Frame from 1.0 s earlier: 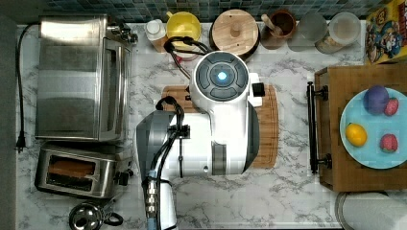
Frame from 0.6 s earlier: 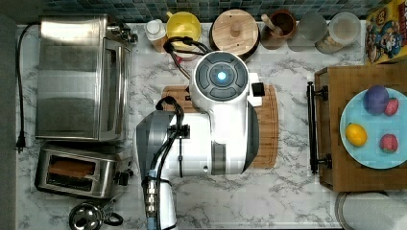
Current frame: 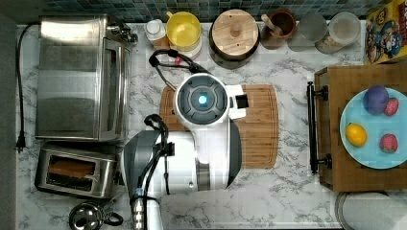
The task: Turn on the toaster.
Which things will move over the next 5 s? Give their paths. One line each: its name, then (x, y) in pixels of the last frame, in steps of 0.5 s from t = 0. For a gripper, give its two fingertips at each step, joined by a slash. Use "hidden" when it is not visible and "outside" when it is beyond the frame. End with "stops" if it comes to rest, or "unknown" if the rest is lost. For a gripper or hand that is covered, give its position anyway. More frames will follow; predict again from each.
gripper: (201, 114)/(196, 110) (182, 136)/(177, 133) (160, 159)/(155, 157) (146, 167)/(141, 165) (137, 181)/(131, 179) (131, 191)/(124, 190) (122, 198)/(116, 197) (125, 189)/(119, 188) (129, 184)/(124, 183) (131, 182)/(125, 181) (133, 180)/(128, 179)

